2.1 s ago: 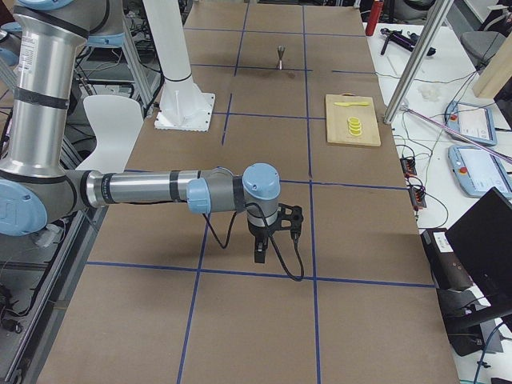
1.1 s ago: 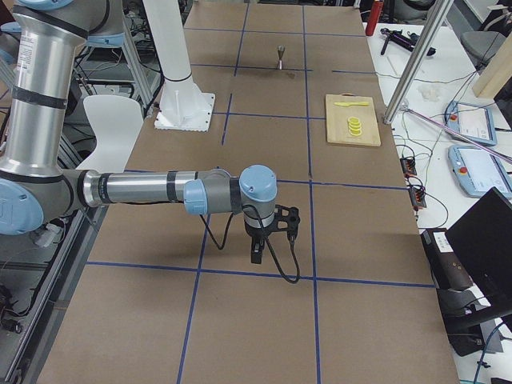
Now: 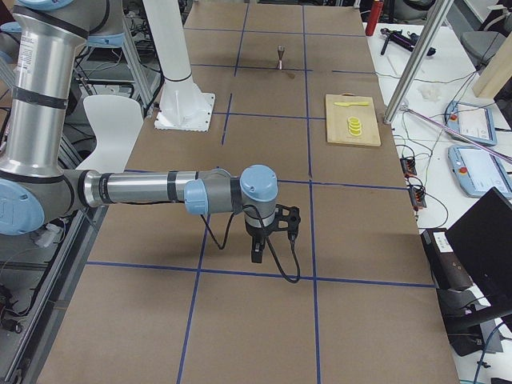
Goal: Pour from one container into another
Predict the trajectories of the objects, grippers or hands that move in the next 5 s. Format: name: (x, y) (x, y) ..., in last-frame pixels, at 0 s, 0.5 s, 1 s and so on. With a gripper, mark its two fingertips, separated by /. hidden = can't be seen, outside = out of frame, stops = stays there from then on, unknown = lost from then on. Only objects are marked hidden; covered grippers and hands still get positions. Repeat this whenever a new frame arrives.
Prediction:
robot's left gripper: (276, 4)/(272, 8) (279, 16)/(276, 19) (277, 29)/(274, 33) (275, 34)/(273, 39) (275, 35)/(273, 42) (269, 42)/(267, 50) (268, 48)/(266, 56) (269, 51)/(268, 58) (270, 53)/(270, 60) (271, 59)/(270, 67) (271, 63)/(271, 72)
robot's right gripper: (261, 232)/(258, 258) (261, 230)/(258, 257) (261, 227)/(259, 253) (263, 222)/(263, 248) (264, 220)/(264, 247) stops

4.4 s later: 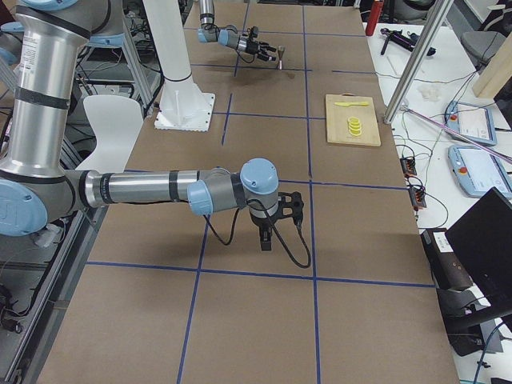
robot's left gripper: (271, 58)/(270, 66) (271, 63)/(271, 71) (274, 62)/(274, 70) (275, 62)/(276, 70) (276, 64)/(276, 69) (276, 64)/(277, 69) (277, 65)/(277, 69) (277, 66)/(277, 68) (278, 64)/(278, 66) (278, 60)/(278, 61) (278, 57)/(278, 59)
robot's right gripper: (266, 219)/(267, 245) (266, 219)/(267, 245) (267, 218)/(268, 245) (267, 218)/(268, 245) (266, 218)/(268, 245) (266, 219)/(268, 245) (266, 219)/(268, 245) (266, 219)/(267, 245) (267, 219)/(268, 245) (267, 218)/(268, 244) (268, 211)/(271, 236)

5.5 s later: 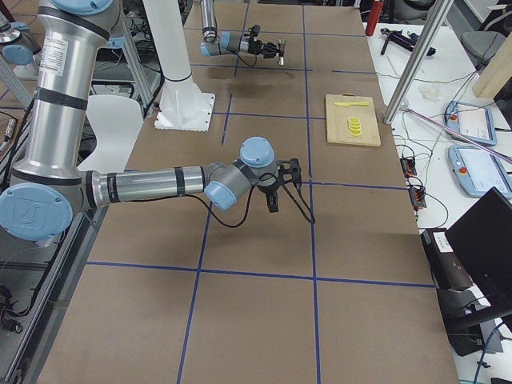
steel jigger: (282, 52) (282, 54) (281, 58) (279, 61) (278, 64) stops
robot's left gripper: (278, 60)/(278, 62) (279, 63)/(278, 64) (278, 65)/(278, 67) (277, 69)/(276, 71) (274, 74)/(272, 76) stops
robot's right gripper: (272, 184)/(275, 207) (268, 154)/(271, 174) (268, 149)/(270, 168) (262, 152)/(264, 170) (255, 151)/(256, 168) (255, 159)/(255, 175) (258, 164)/(257, 180) (258, 167)/(258, 183) (259, 168)/(259, 183) (264, 171)/(263, 186) (269, 173)/(267, 189)

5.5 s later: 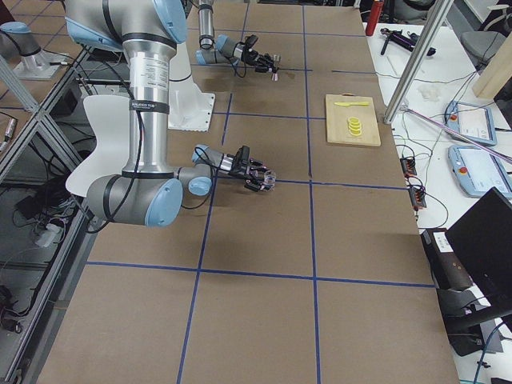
steel jigger: (276, 67) (276, 67) (276, 67) (276, 67) (275, 68) (274, 70) (272, 75) (270, 81) (269, 87) (268, 93) (268, 95)
small clear glass cup: (270, 179) (270, 179) (270, 178) (270, 175) (270, 162) (270, 143) (267, 124) (260, 108) (256, 93) (259, 78) (263, 77)
robot's left gripper: (273, 76)/(272, 78) (273, 76)/(272, 78) (273, 76)/(271, 78) (273, 76)/(272, 78) (273, 76)/(271, 79) (272, 78)/(270, 81) (270, 83)/(268, 85) (268, 90)/(266, 92) (266, 97)/(264, 100) (266, 101)/(264, 103) (266, 102)/(264, 104)
robot's right gripper: (271, 174)/(269, 188) (272, 174)/(271, 187) (273, 175)/(272, 187) (274, 176)/(273, 184) (275, 167)/(275, 175) (276, 145)/(276, 153) (268, 119)/(270, 127) (260, 105)/(262, 111) (257, 87)/(260, 94) (260, 77)/(263, 84) (265, 78)/(268, 83)

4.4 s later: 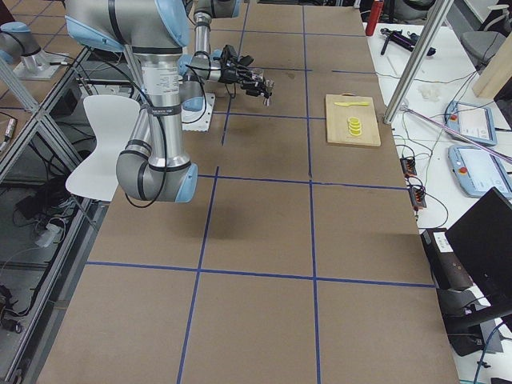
small clear glass cup: (258, 78) (262, 77) (267, 77) (268, 78) (268, 78) stops
robot's right gripper: (259, 78)/(262, 84) (264, 77)/(267, 84) (269, 79)/(272, 84) (270, 78)/(273, 82) (269, 81)/(272, 84) (269, 83)/(273, 85) (269, 85)/(273, 85) (269, 86)/(273, 85) stops

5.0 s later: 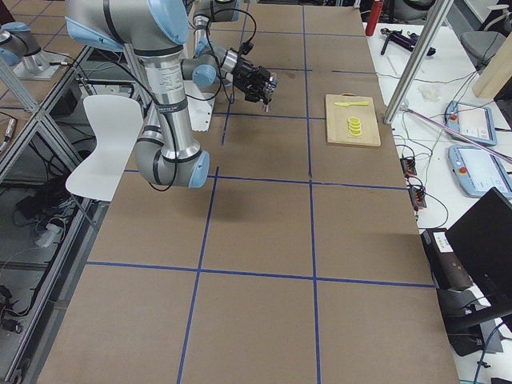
robot's right gripper: (272, 88)/(276, 85) (273, 87)/(277, 83) (273, 87)/(278, 82) (274, 87)/(279, 81) (274, 86)/(279, 81) (274, 84)/(279, 78) (274, 84)/(279, 77) (274, 83)/(279, 76) stops

